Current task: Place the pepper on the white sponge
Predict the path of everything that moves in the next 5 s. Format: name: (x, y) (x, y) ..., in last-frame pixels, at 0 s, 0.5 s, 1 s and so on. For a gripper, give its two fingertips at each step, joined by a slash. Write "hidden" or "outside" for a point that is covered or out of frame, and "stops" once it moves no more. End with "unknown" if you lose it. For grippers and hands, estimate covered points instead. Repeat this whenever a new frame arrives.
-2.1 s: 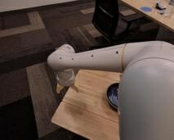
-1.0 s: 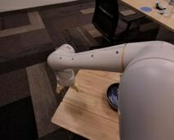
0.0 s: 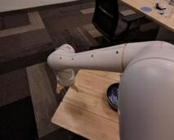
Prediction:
robot's right gripper: (61, 92)/(78, 90) (61, 92)/(78, 90) (61, 92)/(78, 90) (70, 84)/(86, 82) (81, 74)/(97, 72) (81, 74)/(97, 72) (90, 70)/(105, 69) (96, 70)/(111, 68) (96, 70)/(112, 68) (106, 68)/(121, 66) (115, 74)/(129, 70)

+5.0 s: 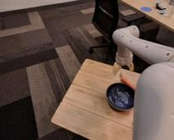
orange pepper: (129, 84) (129, 84) (129, 84) (129, 84) (129, 84) (131, 84) (139, 86) (154, 91) (153, 95) (156, 106) (154, 110)
robot's right gripper: (115, 74)/(129, 70) (116, 75)/(131, 70) (123, 77)/(137, 72) (122, 77)/(134, 73) (120, 78)/(131, 74) (124, 79)/(130, 77) (132, 75)/(133, 75) (152, 83)/(153, 83) (152, 86)/(153, 86) (156, 98)/(157, 98) (153, 101)/(154, 102)

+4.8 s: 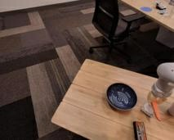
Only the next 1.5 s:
orange pepper: (156, 110) (153, 109) (152, 108) (151, 108)
robot's right gripper: (153, 100)/(155, 101) (150, 100)/(151, 100) (149, 99)/(150, 99) (142, 99)/(157, 99)

